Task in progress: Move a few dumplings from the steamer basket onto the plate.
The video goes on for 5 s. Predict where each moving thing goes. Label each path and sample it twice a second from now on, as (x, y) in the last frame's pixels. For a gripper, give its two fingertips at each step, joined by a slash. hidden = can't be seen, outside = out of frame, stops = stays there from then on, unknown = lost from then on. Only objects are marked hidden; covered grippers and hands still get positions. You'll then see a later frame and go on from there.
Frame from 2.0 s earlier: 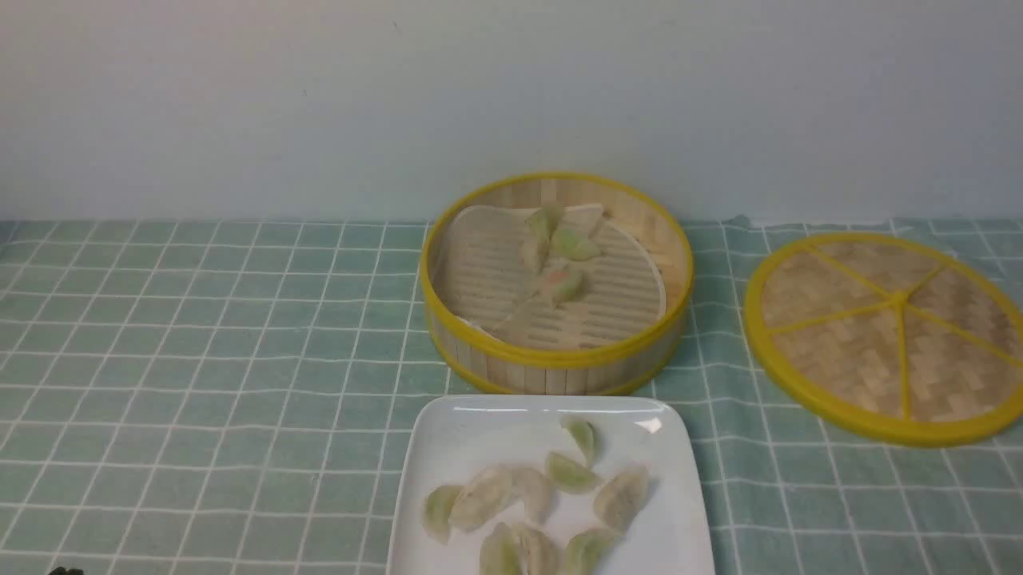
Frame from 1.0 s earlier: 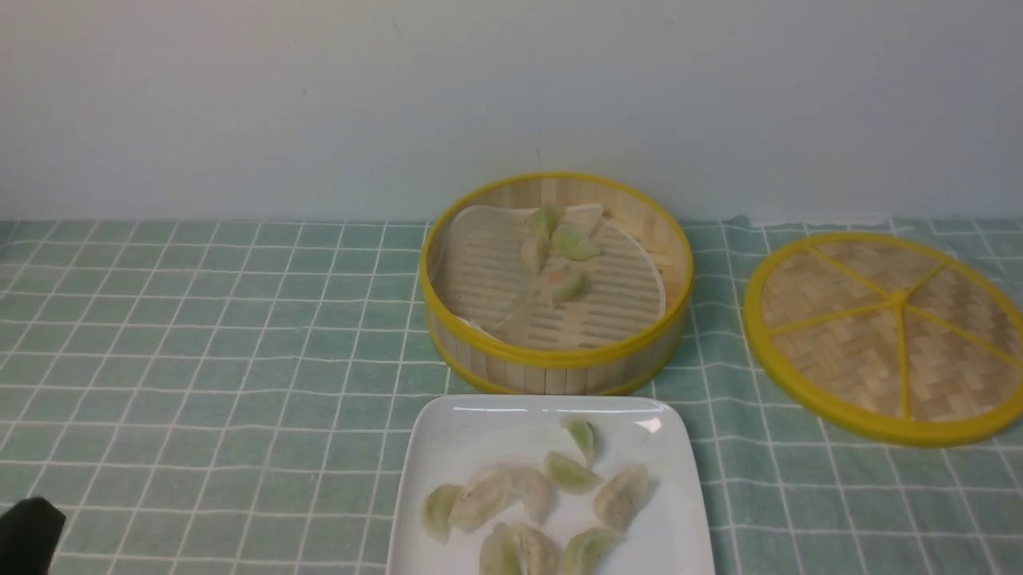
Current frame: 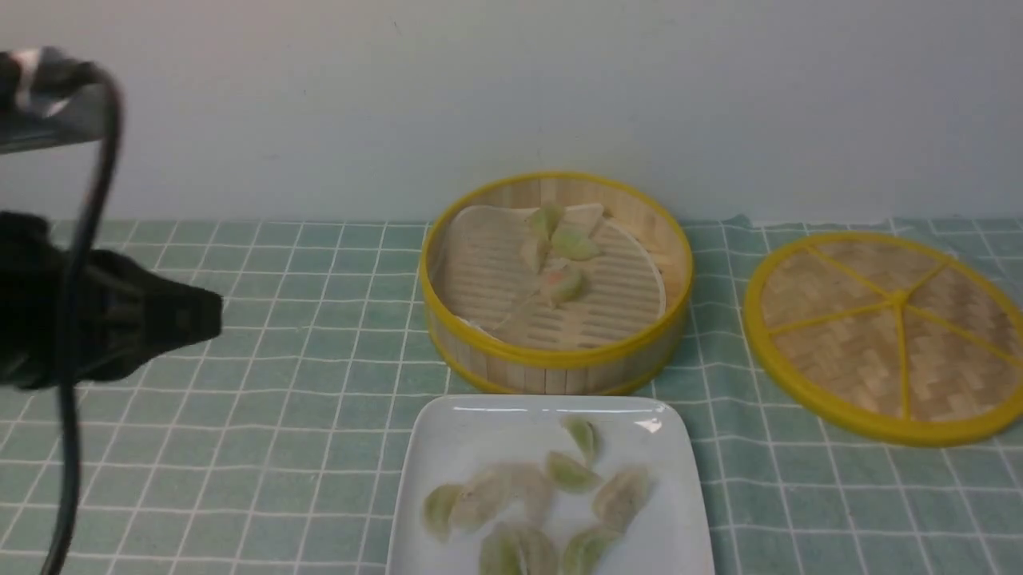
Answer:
pink and green dumpling: (561, 284) (561, 284) (561, 284) hidden hidden hidden hidden hidden hidden (564, 482) (564, 482)
robot's left gripper: (210, 315)/(210, 315) (485, 279)/(485, 279) (564, 248)/(566, 250) (528, 277)/(562, 302) (558, 288)/(577, 306) (580, 185)/(605, 202) (506, 361)/(533, 379) (517, 476)/(542, 498) (514, 445)/(571, 494) (503, 337)/(506, 339) (345, 301)/(345, 301)

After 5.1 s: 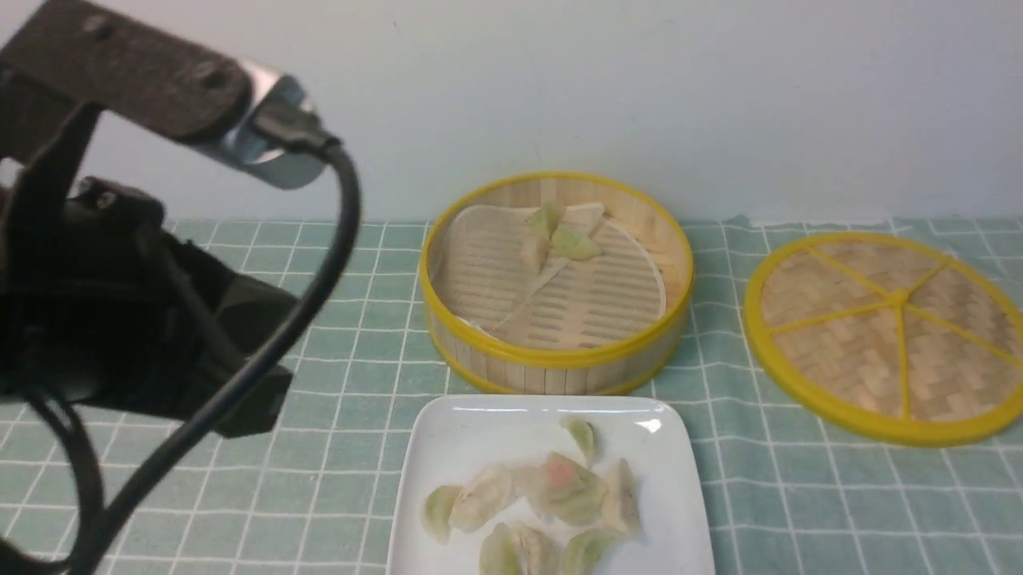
green dumpling: (574, 243) (574, 243) (574, 243) (574, 243) hidden hidden hidden (601, 568) (590, 573) stops
robot's left gripper: (289, 317)/(289, 317) (38, 404)/(38, 404) outside outside outside outside outside outside outside (171, 228)/(171, 228) (176, 259)/(176, 259)
robot's right gripper: outside (679, 165)/(679, 165) (599, 207)/(606, 203) (561, 257)/(588, 239) (588, 160)/(603, 152) (694, 285)/(713, 277) (644, 559)/(677, 537) (733, 403)/(742, 396) outside outside outside

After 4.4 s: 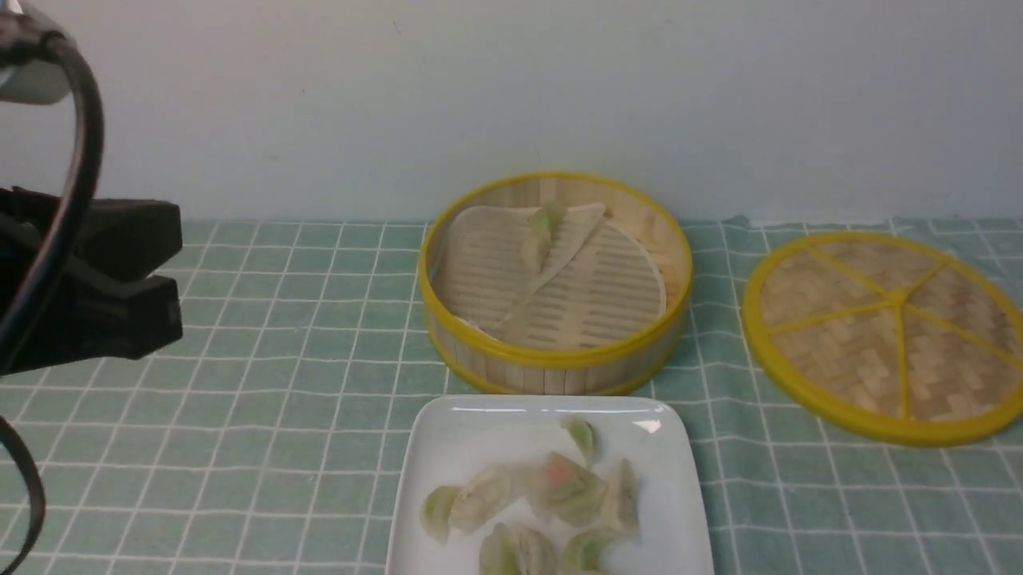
robot's left gripper: (170, 225)/(170, 225) (169, 264)/(169, 264) (191, 244)/(191, 244) (190, 240)/(190, 240) (132, 298)/(132, 298) (67, 568)/(67, 568) outside stops

